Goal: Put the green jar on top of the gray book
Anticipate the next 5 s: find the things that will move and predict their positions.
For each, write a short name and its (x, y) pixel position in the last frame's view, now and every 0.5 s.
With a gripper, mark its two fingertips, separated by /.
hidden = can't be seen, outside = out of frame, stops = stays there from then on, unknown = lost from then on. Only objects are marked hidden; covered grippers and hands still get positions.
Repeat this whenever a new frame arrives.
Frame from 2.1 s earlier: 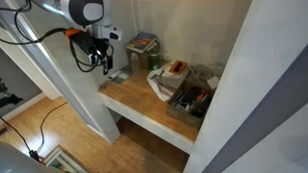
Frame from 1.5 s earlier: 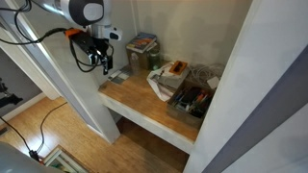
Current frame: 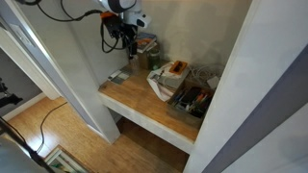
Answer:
gripper: (131, 59)/(125, 49) (141, 49)/(138, 40) (148, 47)/(146, 40) (150, 49)/(148, 41) (150, 49)/(149, 41) (152, 52)/(151, 44) (153, 57)/(152, 48) (153, 61)/(153, 53) (154, 60)/(154, 56) stops

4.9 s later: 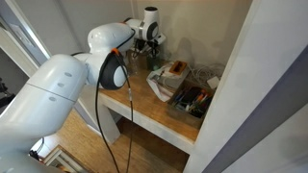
green jar: (153, 60) (153, 56) (151, 55) (149, 58) (146, 62) (143, 67) (140, 73) (135, 72) (130, 67) (126, 64) (124, 64)
gripper: (155, 59)/(155, 58) (155, 52)/(155, 51) (153, 47)/(153, 46) (149, 52)/(149, 51) (145, 56)/(145, 55) (141, 62)/(141, 61) (136, 72)/(137, 70) (135, 72)/(136, 71) (129, 64)/(128, 62) (124, 58)/(123, 57) (124, 59)/(123, 58)

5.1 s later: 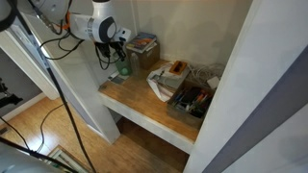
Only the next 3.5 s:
green jar: (123, 63) (121, 66) (119, 68) stops
gripper: (123, 60)/(122, 59) (120, 65)/(119, 64) (119, 65)/(118, 64) (119, 65)/(118, 64) (120, 65)/(119, 64) (121, 66)/(120, 65) (122, 62)/(118, 57) (125, 61)/(117, 57)

